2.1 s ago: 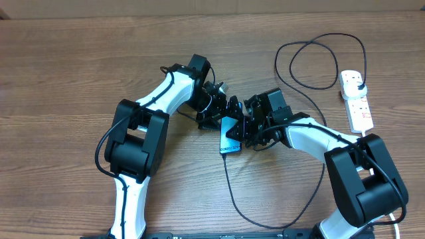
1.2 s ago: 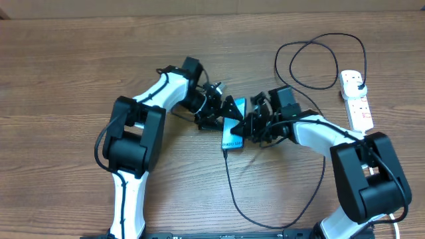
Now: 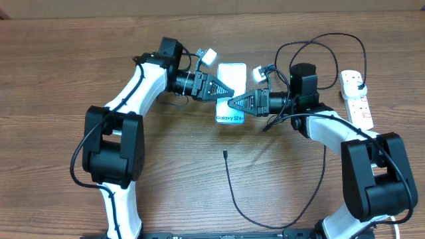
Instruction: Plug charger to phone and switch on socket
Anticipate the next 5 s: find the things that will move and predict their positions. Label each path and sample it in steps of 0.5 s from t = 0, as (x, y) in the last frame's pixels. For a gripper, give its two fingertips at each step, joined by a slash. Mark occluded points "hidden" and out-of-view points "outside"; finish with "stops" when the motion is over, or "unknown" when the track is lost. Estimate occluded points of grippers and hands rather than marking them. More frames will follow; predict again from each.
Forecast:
Galaxy smartphone: (231, 94) (224, 93) (224, 81) (227, 78) (228, 77) (229, 76) (229, 75) (230, 75) (229, 76) (226, 79) (209, 107)
robot's left gripper: (233, 92)/(234, 91) (234, 86)/(235, 85) (236, 75)/(236, 74) (236, 70)/(236, 68) (236, 69)/(237, 67) (236, 69)/(236, 67) (235, 69)/(236, 67) (237, 70)/(238, 68) (237, 69)/(237, 69) (230, 77)/(230, 76) (211, 108)/(211, 108)
robot's right gripper: (230, 105)/(230, 105) (223, 104)/(223, 104) (221, 91)/(221, 91) (225, 88)/(225, 88) (227, 88)/(227, 88) (227, 86)/(227, 86) (228, 86)/(228, 86) (229, 85)/(229, 85) (229, 85)/(229, 85) (249, 77)/(249, 79) (259, 108)/(262, 117)

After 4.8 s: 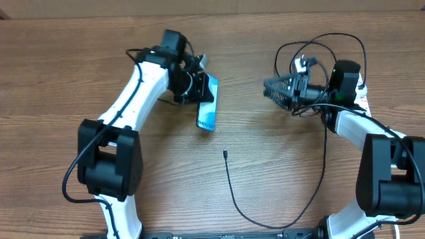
Galaxy smartphone: (207, 102) (211, 116) (212, 125) (210, 129) (203, 121) (191, 114) (182, 111) (180, 111) stops
robot's left gripper: (211, 100)/(212, 100) (217, 112)/(217, 112) (213, 121)/(214, 121) (211, 124)/(212, 125) (204, 114)/(204, 114) (194, 102)/(194, 102) (182, 106)/(182, 106) (185, 105)/(185, 105) stops
robot's right gripper: (264, 88)/(264, 95) (254, 124)/(264, 132) (252, 122)/(266, 132) (252, 122)/(266, 132) (258, 126)/(267, 132) (244, 151)/(257, 150) (235, 173)/(244, 169) (230, 172)/(238, 169) (226, 150)/(228, 149) (226, 174)/(234, 172) (230, 167)/(239, 165)

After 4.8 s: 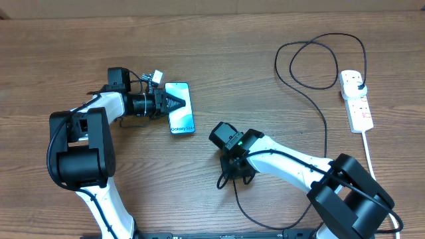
Galaxy smartphone: (180, 108) (180, 108) (180, 108) (180, 108) (178, 108) (172, 104) (169, 99) (177, 100) (186, 102) (190, 104) (192, 103)
black charger cable: (306, 113) (306, 113) (305, 113) (306, 113) (307, 112) (302, 109) (296, 109) stops
robot's left gripper: (184, 103)/(185, 103) (184, 103)/(185, 103) (184, 103)/(185, 103) (184, 102)/(185, 102) (186, 104)/(186, 104) (174, 96)/(174, 96) (173, 93)/(173, 92) (184, 94)/(184, 94) (193, 97)/(193, 97) stops
robot's right gripper: (233, 173)/(240, 172) (226, 160)/(235, 158) (229, 158)/(234, 157) (235, 161)/(235, 161) (239, 167)/(239, 167) (202, 147)/(202, 147) (195, 153)/(195, 153) (192, 151)/(192, 151) (195, 145)/(195, 145) stops

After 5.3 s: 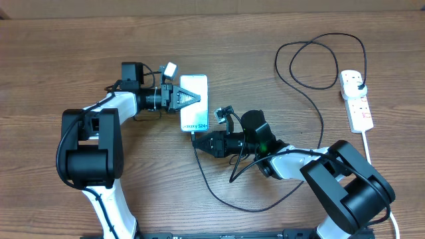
Galaxy smartphone: (195, 103) (194, 103) (192, 101) (185, 100) (170, 99) (164, 99) stops
black charger cable: (297, 108) (297, 108) (297, 108) (297, 108) (297, 108) (297, 108) (300, 108) (304, 109) stops
robot's left gripper: (200, 98)/(200, 98) (199, 97)/(199, 97) (197, 96)/(197, 96) (193, 94)/(193, 94) (169, 91)/(169, 91) stops
robot's right gripper: (195, 144)/(195, 144) (198, 141)/(198, 141) (198, 139)/(198, 139) (199, 139)/(199, 139) (199, 143)/(206, 145) (195, 149)/(206, 147) (198, 157)/(198, 157) (227, 154)/(227, 154) (222, 157)/(228, 155) (219, 153)/(231, 149) (224, 145)/(232, 143)

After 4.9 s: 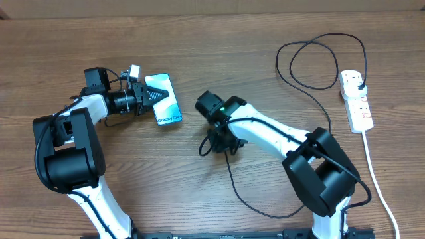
Galaxy smartphone: (163, 100) (163, 100) (163, 99) (162, 97) (159, 102) (157, 108) (163, 118) (169, 117) (167, 112) (161, 109) (155, 106)
black charger cable: (306, 109) (307, 109) (304, 109) (296, 108) (294, 108) stops
robot's left gripper: (167, 93)/(167, 93) (167, 93)/(167, 93) (167, 93)/(167, 93) (166, 91)/(166, 90) (156, 89)/(156, 89) (161, 103)/(161, 102) (164, 114)/(164, 114) (178, 112)/(178, 112) (167, 102)/(167, 102) (159, 101)/(159, 101) (157, 99)/(157, 99)
robot's right gripper: (222, 147)/(231, 145) (223, 148)/(231, 146) (227, 147)/(227, 147) (191, 147)/(191, 147) (178, 149)/(178, 149) (183, 148)/(183, 148) (189, 156)/(189, 156) (178, 168)/(178, 168) (199, 174)/(205, 174) (191, 143)/(207, 139) (183, 163)/(198, 156)

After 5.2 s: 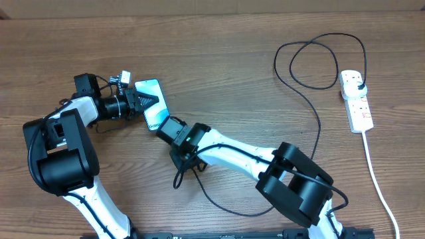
Galaxy smartphone: (153, 104) (153, 104) (153, 104) (153, 104) (153, 104) (153, 104) (151, 104) (143, 103) (132, 100) (140, 79) (174, 80)
black charger cable: (294, 110) (299, 112) (303, 113) (303, 112) (303, 112) (303, 112) (303, 112) (301, 111) (298, 108) (298, 105) (299, 104)
robot's left gripper: (157, 99)/(157, 99) (157, 99)/(157, 99) (157, 99)/(157, 99) (157, 99)/(157, 99) (157, 99)/(157, 99) (157, 99)/(157, 99) (158, 98)/(158, 98) (139, 99)/(139, 98) (135, 94)/(135, 94) (142, 70)/(142, 70) (186, 75)/(186, 75)
robot's right gripper: (182, 163)/(194, 156) (201, 162)/(201, 162) (209, 166)/(217, 161) (209, 169)/(216, 164) (209, 169)/(217, 164) (208, 168)/(217, 163) (208, 167)/(214, 164) (209, 165)/(209, 165) (198, 156)/(199, 156) (202, 148)/(202, 147) (204, 137)/(204, 137)

